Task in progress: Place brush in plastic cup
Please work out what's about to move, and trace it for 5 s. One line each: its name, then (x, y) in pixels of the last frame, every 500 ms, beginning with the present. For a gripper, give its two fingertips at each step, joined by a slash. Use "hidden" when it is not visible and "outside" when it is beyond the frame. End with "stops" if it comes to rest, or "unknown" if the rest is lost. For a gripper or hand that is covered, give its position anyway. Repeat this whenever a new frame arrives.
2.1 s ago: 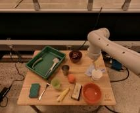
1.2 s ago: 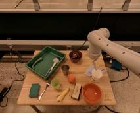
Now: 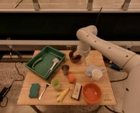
robot's right gripper: (85, 67)/(74, 58) (71, 65)/(60, 58) (60, 65)/(48, 58) (52, 66)/(40, 61) (53, 69)/(41, 64) (53, 68)/(41, 64) (53, 68)/(42, 64) (55, 67)/(44, 64) (56, 66)/(50, 64) (54, 65)/(54, 65) (53, 64)/(53, 64)

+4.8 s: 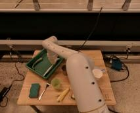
white dish brush: (51, 66) (50, 64) (49, 60) (55, 58) (57, 66) (58, 78) (58, 86) (54, 87) (54, 86) stops
robot's right gripper: (54, 65)/(53, 65) (52, 62)/(51, 62) (52, 58)/(52, 57) (58, 55)/(58, 55) (61, 62)/(60, 62) (62, 73)/(61, 73) (62, 82)/(61, 82) (57, 84)/(56, 83) (57, 82)/(56, 82) (56, 81)/(56, 81) (59, 82)/(54, 80)

